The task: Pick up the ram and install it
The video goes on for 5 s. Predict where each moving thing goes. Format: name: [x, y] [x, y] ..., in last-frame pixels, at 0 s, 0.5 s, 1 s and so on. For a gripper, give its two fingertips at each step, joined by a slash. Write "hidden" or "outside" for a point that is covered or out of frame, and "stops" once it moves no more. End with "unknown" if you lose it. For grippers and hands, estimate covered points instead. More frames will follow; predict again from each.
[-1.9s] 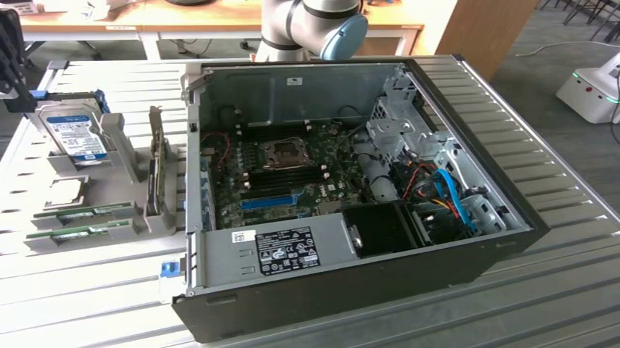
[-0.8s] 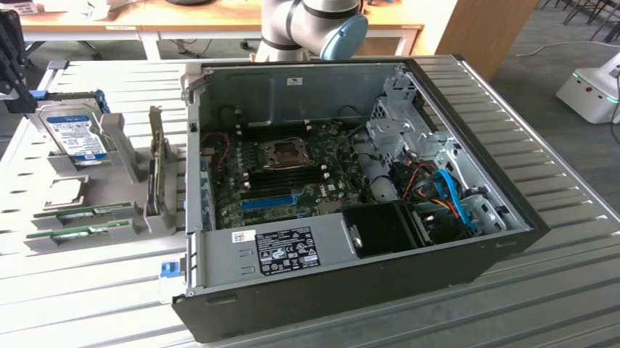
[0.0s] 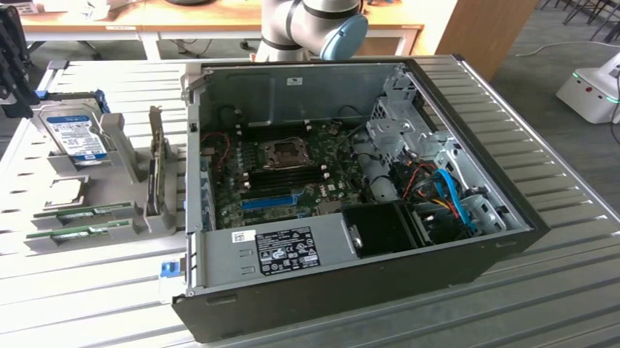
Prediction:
black robot gripper: [30, 116]/[40, 103] [30, 116]/[40, 103] [30, 117]/[39, 104] [29, 118]/[39, 105] [29, 119]/[39, 106] [28, 119]/[39, 107] [28, 120]/[39, 108] [30, 122]/[40, 109] [31, 124]/[41, 111] [35, 130]/[44, 117] [39, 135]/[48, 122]

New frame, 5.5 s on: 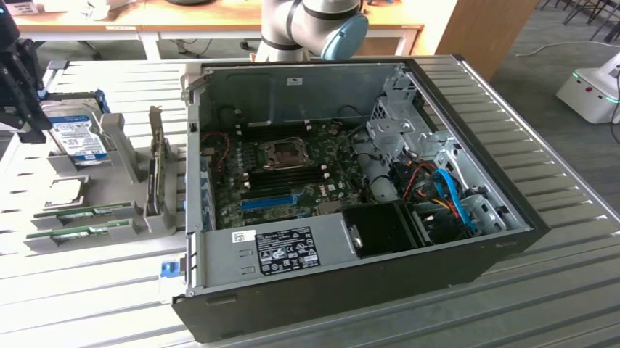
black robot gripper: [43, 141]/[51, 128] [47, 145]/[55, 132] [50, 150]/[59, 137] [54, 155]/[61, 142] [57, 159]/[64, 147] [60, 163]/[67, 151] [63, 167]/[70, 155] [65, 171]/[72, 158] [68, 174]/[74, 162] [70, 177]/[76, 165] [72, 180]/[78, 167]

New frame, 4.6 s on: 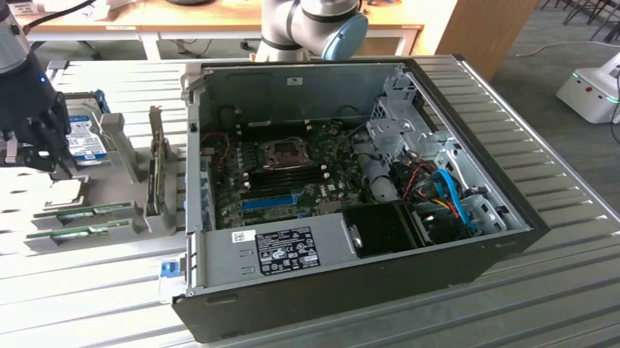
black robot gripper: [71, 178]/[77, 165] [72, 180]/[78, 167] [72, 180]/[78, 168] [72, 182]/[77, 169] [70, 185]/[77, 172] [69, 189]/[76, 175] [69, 191]/[76, 177] [68, 193]/[75, 180] [67, 196]/[74, 182] [67, 198]/[74, 185] [69, 201]/[75, 188]

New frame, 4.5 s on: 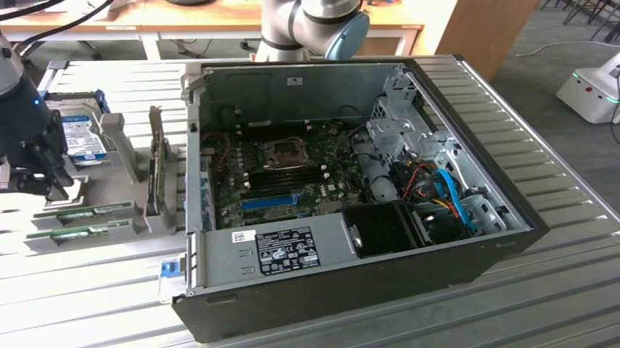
black robot gripper: [67, 198]/[74, 185] [69, 201]/[75, 188] [72, 204]/[77, 191] [74, 207]/[79, 193] [77, 210]/[82, 197] [78, 214]/[83, 200] stops

